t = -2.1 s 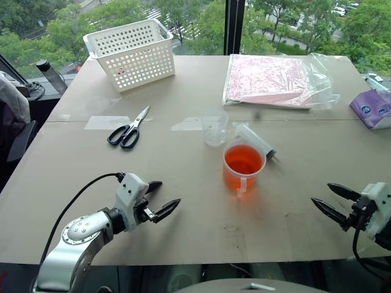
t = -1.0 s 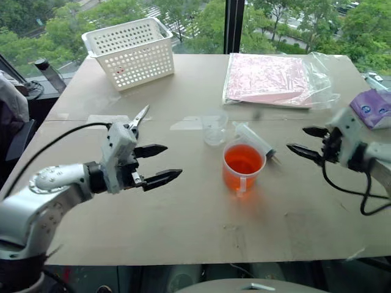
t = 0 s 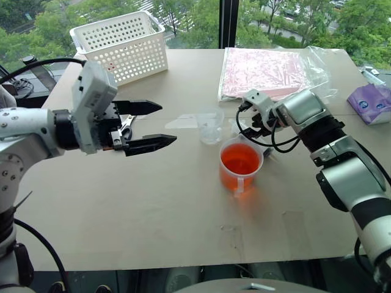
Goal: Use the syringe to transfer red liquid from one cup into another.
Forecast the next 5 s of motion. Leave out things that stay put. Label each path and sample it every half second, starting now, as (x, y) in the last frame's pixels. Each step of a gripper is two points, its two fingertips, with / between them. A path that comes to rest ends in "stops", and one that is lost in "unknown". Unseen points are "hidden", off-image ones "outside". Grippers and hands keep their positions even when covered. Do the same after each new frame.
large clear plastic syringe: (252, 138) (250, 134) (264, 73) (258, 74) (242, 108) (242, 108) (243, 107) (245, 107) (245, 107) (248, 109) (250, 115)
left gripper: (162, 108)/(177, 138) (157, 105)/(172, 133) (155, 76)/(173, 99) (187, 28)/(202, 40) (219, 37)/(231, 53) (234, 59)/(242, 75) (238, 66)/(240, 70) (241, 66)/(244, 71) (248, 64)/(252, 71) (250, 67)/(254, 71) (254, 75)/(257, 78)
right gripper: (241, 133)/(254, 121) (241, 130)/(250, 120) (248, 67)/(263, 61) (243, 60)/(267, 56) (226, 106)/(247, 92) (225, 108)/(246, 93) (228, 107)/(248, 92) (230, 106)/(250, 90) (229, 107)/(249, 91) (226, 115)/(250, 95) (221, 129)/(250, 107)

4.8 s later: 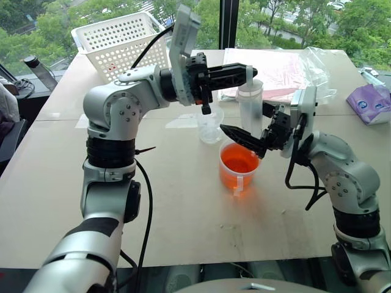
large clear plastic syringe: (251, 111) (247, 121) (248, 122) (249, 120) stops
left gripper: (254, 69)/(258, 73) (254, 83)/(257, 87) (256, 83)/(258, 87) (257, 84)/(258, 87) (257, 84)/(258, 88) (255, 81)/(257, 85) (257, 80)/(259, 84) (259, 82)/(261, 87) (258, 81)/(260, 88) (254, 71)/(257, 87) (254, 69)/(256, 88)
right gripper: (219, 125)/(252, 103) (224, 134)/(249, 112) (228, 125)/(251, 107) (229, 119)/(251, 103) (231, 118)/(251, 104) (230, 115)/(250, 105) (231, 114)/(251, 104) (232, 119)/(251, 109) (231, 124)/(250, 113) (228, 124)/(247, 113) (230, 121)/(249, 111)

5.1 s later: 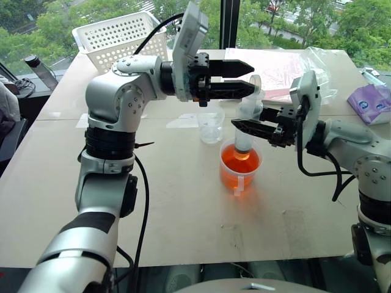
large clear plastic syringe: (249, 118) (248, 118) (248, 117) (250, 114) (251, 113) (251, 113) (250, 112) (246, 112) (253, 100) (260, 93) (260, 94)
left gripper: (254, 70)/(256, 88) (255, 77)/(257, 84) (256, 75)/(258, 82) (259, 63)/(263, 79) (259, 63)/(264, 79) (260, 61)/(266, 77) (260, 60)/(265, 75) (258, 57)/(262, 73) (257, 51)/(261, 67) (246, 47)/(250, 63) (225, 28)/(232, 40)
right gripper: (231, 121)/(250, 111) (229, 122)/(249, 112) (230, 118)/(249, 108) (232, 114)/(252, 104) (232, 113)/(252, 104) (233, 113)/(253, 103) (232, 112)/(252, 103) (228, 112)/(249, 103) (235, 98)/(258, 87) (241, 90)/(266, 81) (242, 92)/(266, 82)

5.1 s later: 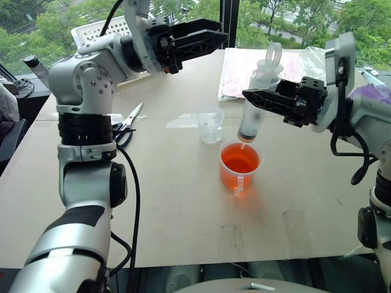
large clear plastic syringe: (260, 95) (258, 78) (258, 93) (252, 111) (252, 111) (253, 113) (252, 113) (249, 110) (255, 100) (262, 87) (254, 78)
left gripper: (221, 24)/(229, 36) (205, 22)/(213, 32) (217, 29)/(225, 40) (251, 51)/(254, 65) (259, 65)/(261, 78) (262, 71)/(265, 76) (261, 69)/(264, 76) (253, 62)/(255, 75) (244, 59)/(246, 73) (233, 51)/(237, 62) (219, 39)/(226, 48)
right gripper: (242, 92)/(266, 82) (241, 74)/(267, 66) (241, 90)/(265, 81) (235, 110)/(256, 100) (235, 110)/(256, 100) (235, 113)/(256, 102) (235, 115)/(255, 104) (231, 112)/(253, 102) (237, 101)/(260, 90) (243, 87)/(268, 77) (236, 76)/(259, 68)

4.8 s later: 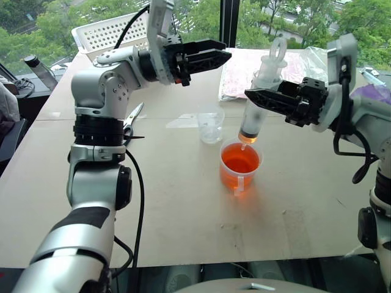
large clear plastic syringe: (263, 92) (242, 57) (220, 58) (218, 67) (216, 76) (214, 77) (213, 77) (212, 76) (212, 76) (211, 75) (210, 71)
left gripper: (226, 45)/(232, 55) (208, 30)/(216, 38) (202, 17)/(211, 24) (200, 21)/(207, 30) (198, 26)/(203, 35) (211, 34)/(217, 44) (213, 37)/(219, 47) (212, 38)/(219, 49) (211, 40)/(219, 49) (211, 41)/(218, 50) (207, 40)/(214, 53)
right gripper: (244, 92)/(268, 82) (224, 53)/(246, 46) (203, 54)/(224, 48) (202, 64)/(221, 57) (200, 74)/(218, 66) (199, 76)/(216, 68) (197, 76)/(215, 68) (197, 75)/(214, 67) (196, 74)/(214, 67) (195, 71)/(213, 62) (193, 65)/(212, 57)

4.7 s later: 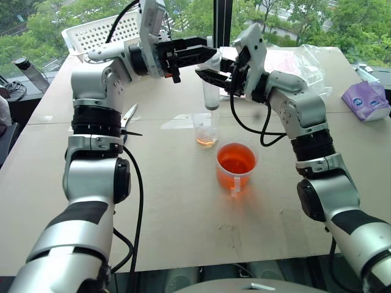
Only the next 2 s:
large clear plastic syringe: (211, 75) (209, 68) (207, 61) (234, 74) (291, 127)
left gripper: (211, 42)/(218, 51) (204, 40)/(212, 54) (197, 38)/(206, 57) (164, 31)/(173, 43) (150, 106)/(162, 123)
right gripper: (195, 70)/(213, 62) (192, 62)/(212, 54) (189, 54)/(210, 46) (219, 63)/(238, 59) (277, 115)/(291, 110)

